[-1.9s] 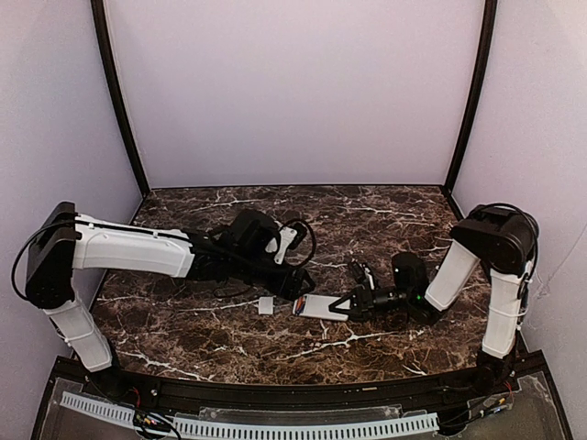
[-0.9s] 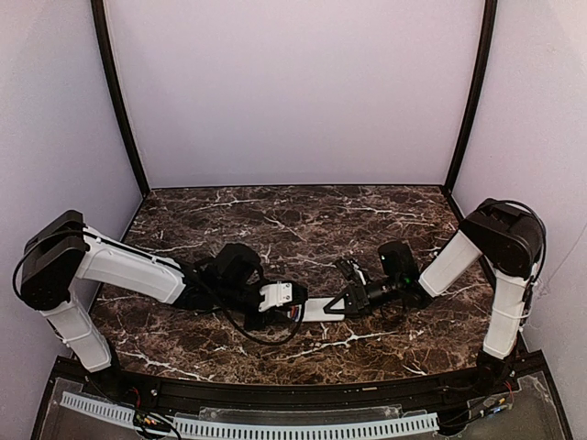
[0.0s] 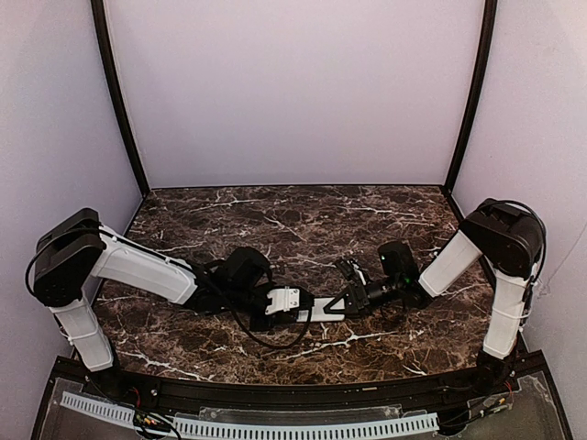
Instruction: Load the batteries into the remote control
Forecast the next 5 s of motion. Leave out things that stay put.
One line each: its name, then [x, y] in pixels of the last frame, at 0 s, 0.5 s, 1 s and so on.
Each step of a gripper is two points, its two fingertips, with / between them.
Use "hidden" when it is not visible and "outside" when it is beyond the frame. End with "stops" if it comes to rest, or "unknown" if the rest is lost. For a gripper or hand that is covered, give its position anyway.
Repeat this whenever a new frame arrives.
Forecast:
right gripper: [324, 310]/[328, 303] [324, 310]/[328, 303] [326, 308]/[330, 301] [327, 305]/[332, 299] [327, 304]/[332, 298] [328, 306]/[332, 299] [328, 307]/[331, 301] [326, 307]/[329, 301] [324, 309]/[328, 303] [330, 304]/[332, 298] [350, 291]/[347, 285]

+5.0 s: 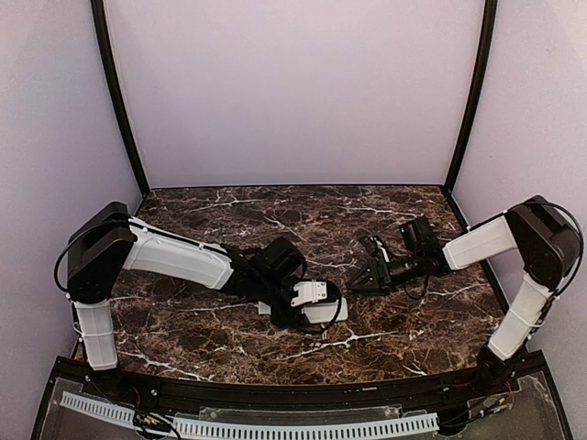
white battery cover: [266, 305] [266, 305] [266, 305] [266, 305] [266, 305] [266, 305] [269, 307] [269, 307] [269, 306] [267, 305] [275, 298]
left gripper: [308, 324]/[308, 307] [309, 325]/[309, 307] [293, 304]/[295, 292] [282, 290]/[287, 282] [258, 309]/[260, 298] [262, 319]/[263, 300] [262, 315]/[264, 300] [262, 316]/[265, 301] [268, 315]/[269, 300] [267, 314]/[269, 297] [276, 308]/[277, 291]
right gripper: [351, 290]/[348, 284] [360, 278]/[360, 272] [368, 263]/[378, 246] [356, 273]/[363, 250] [341, 306]/[342, 278] [339, 318]/[340, 291] [340, 326]/[341, 299] [339, 325]/[340, 299] [338, 324]/[339, 300] [333, 322]/[335, 300] [327, 323]/[329, 301]

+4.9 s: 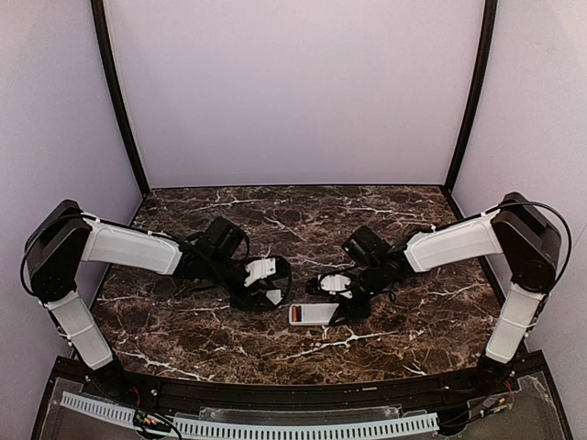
white remote control: [317, 313] [308, 312] [307, 312] [307, 312] [307, 312] [306, 312] stops
white battery cover: [273, 296] [281, 303] stops
left gripper: [274, 306]/[276, 289] [281, 313]/[282, 296] [282, 317]/[283, 301] [285, 317]/[285, 301] [285, 318]/[286, 301] [286, 321]/[287, 300] [282, 314]/[283, 301] [278, 307]/[279, 303] [279, 309]/[279, 304] [282, 308]/[282, 303] [284, 306]/[284, 302]
right gripper: [329, 324]/[331, 302] [319, 322]/[323, 301] [319, 322]/[323, 301] [319, 322]/[323, 301] [319, 322]/[323, 301] [318, 322]/[323, 301] [317, 322]/[322, 301] stops

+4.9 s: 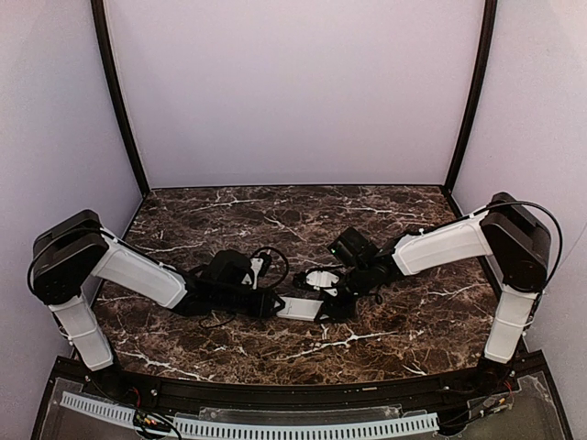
left gripper: [284, 306]/[284, 302] [284, 306]/[284, 302] [283, 305]/[283, 300] [283, 302]/[283, 297] [282, 302]/[282, 298] [282, 303]/[282, 298] [282, 311]/[282, 306] [277, 313]/[277, 308] [272, 310]/[274, 304] [268, 307]/[273, 298] [264, 304]/[273, 292]

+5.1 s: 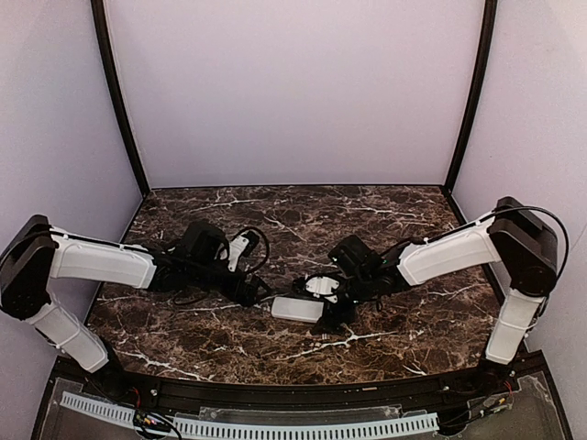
white remote control: [300, 310] [300, 310] [300, 310] [301, 310] [305, 297] [314, 266] [318, 244] [320, 230] [319, 230] [325, 246] [340, 280]
left gripper: [262, 302]/[272, 291] [277, 299]/[286, 288] [290, 317]/[290, 296] [291, 319]/[293, 297] [296, 310]/[298, 286] [306, 281]/[306, 257] [311, 262]/[310, 238] [315, 250]/[313, 225] [313, 250]/[313, 221] [281, 220]/[283, 209] [253, 215]/[256, 209]
right gripper: [310, 332]/[319, 296] [334, 286]/[349, 272] [349, 271]/[368, 241] [355, 267]/[373, 240] [360, 261]/[376, 236] [360, 251]/[370, 223] [343, 236]/[347, 207] [329, 225]/[332, 197] [325, 223]/[331, 198] [323, 236]/[329, 220] [327, 265]/[338, 259]

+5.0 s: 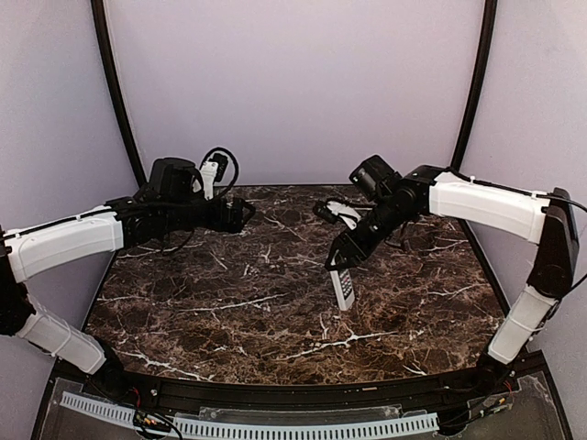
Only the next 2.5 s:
white remote control: [341, 283] [346, 302] [345, 307] [345, 309] stops
left gripper: [251, 215]/[254, 209] [248, 226]/[251, 220] [238, 228]/[241, 222] [236, 227]/[239, 221] stops
right gripper: [327, 268]/[338, 262] [327, 290]/[337, 282] [322, 301]/[334, 290] [315, 302]/[331, 289] [309, 303]/[329, 288] [305, 303]/[327, 287]

